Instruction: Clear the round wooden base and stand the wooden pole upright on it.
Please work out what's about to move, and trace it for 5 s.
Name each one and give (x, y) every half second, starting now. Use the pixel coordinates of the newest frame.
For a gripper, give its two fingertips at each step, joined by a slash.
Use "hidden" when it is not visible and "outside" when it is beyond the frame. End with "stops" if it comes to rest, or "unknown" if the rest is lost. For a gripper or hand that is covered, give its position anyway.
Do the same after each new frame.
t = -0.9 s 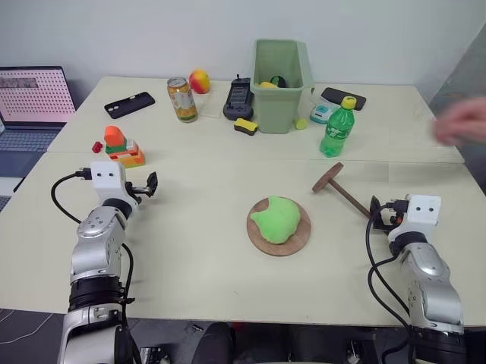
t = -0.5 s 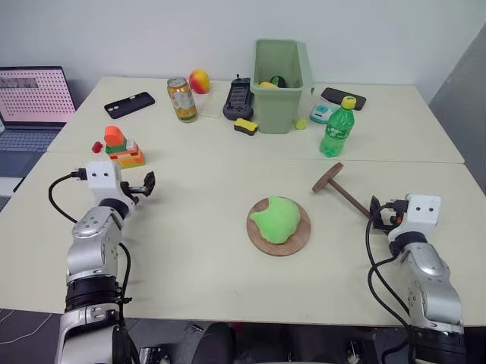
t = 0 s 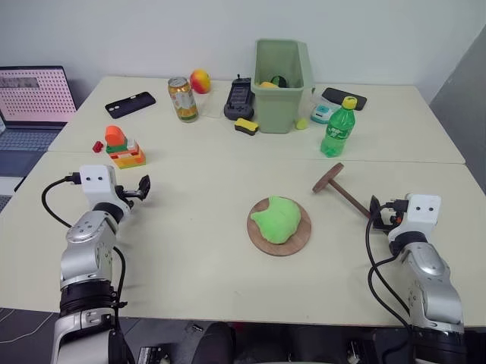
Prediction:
green plush toy: (276, 220) (276, 220) (276, 220) (280, 217) (279, 202) (209, 134) (180, 144) (181, 149) (177, 152) hidden (179, 151)
left gripper: (110, 174)/(148, 176) (185, 165)/(208, 187) (253, 188)/(259, 221) (282, 206)/(283, 237) (277, 193)/(283, 213) (204, 131)/(216, 137) (181, 143)/(192, 147) (169, 147)/(197, 151) (179, 125)/(207, 135) (230, 154)/(243, 185) (261, 173)/(270, 214)
right gripper: (374, 196)/(408, 197) (354, 209)/(375, 192) (329, 244)/(341, 214) (316, 261)/(329, 228) (312, 250)/(327, 219) (301, 228)/(317, 196) (289, 215)/(305, 182) (286, 212)/(303, 179) (293, 208)/(310, 175) (332, 196)/(345, 172) (334, 197)/(347, 182)

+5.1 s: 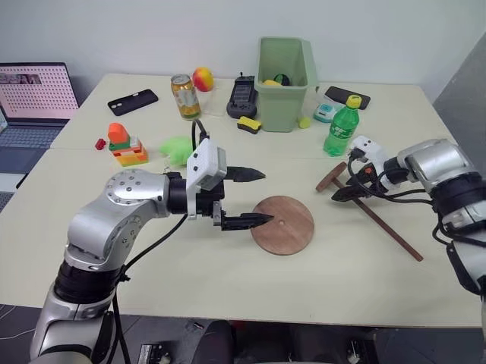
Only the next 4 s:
green plush toy: (179, 151) (179, 151) (179, 151) (179, 151) (179, 151) (180, 151) (181, 153) (182, 157) (184, 162)
wooden pole with disc top: (363, 205) (363, 205) (352, 196) (322, 177) (292, 158) (280, 151) (281, 155) (281, 161) (283, 168)
left gripper: (266, 176)/(274, 218) (267, 177)/(277, 218) (261, 184)/(273, 223) (245, 199)/(262, 235) (228, 214)/(251, 246) (225, 222)/(249, 252) stops
right gripper: (332, 199)/(345, 184) (335, 200)/(344, 189) (327, 193)/(332, 186) (298, 176)/(304, 170) (270, 159)/(276, 154) (259, 152)/(265, 148) (260, 156)/(266, 152) (261, 163)/(267, 159) (265, 172)/(271, 167)

